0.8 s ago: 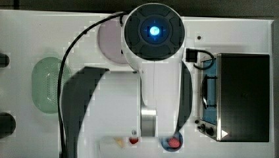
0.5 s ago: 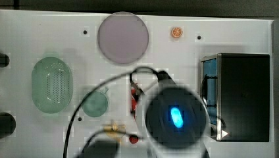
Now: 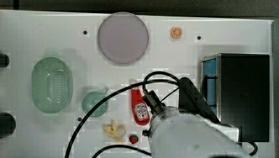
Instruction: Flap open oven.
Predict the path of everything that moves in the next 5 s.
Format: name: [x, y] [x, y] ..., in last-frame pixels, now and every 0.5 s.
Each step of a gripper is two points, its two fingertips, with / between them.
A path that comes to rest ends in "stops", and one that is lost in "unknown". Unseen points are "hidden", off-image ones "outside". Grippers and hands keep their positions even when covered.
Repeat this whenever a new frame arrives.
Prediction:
blue oven door with black handle: [210, 91] [210, 91] [210, 91] [210, 91] [210, 91] [210, 91] [210, 91] [210, 91] [203, 91] [193, 91] [187, 90]
gripper: [168, 123]/[154, 103] [160, 116]/[154, 107] [180, 108]/[175, 101] [204, 99]/[196, 95] [220, 100]/[212, 99] [218, 98]/[211, 96] [218, 95]/[211, 93] [214, 94]/[207, 93] [203, 91]/[196, 92] [182, 90]/[176, 91] [174, 93]/[169, 93]

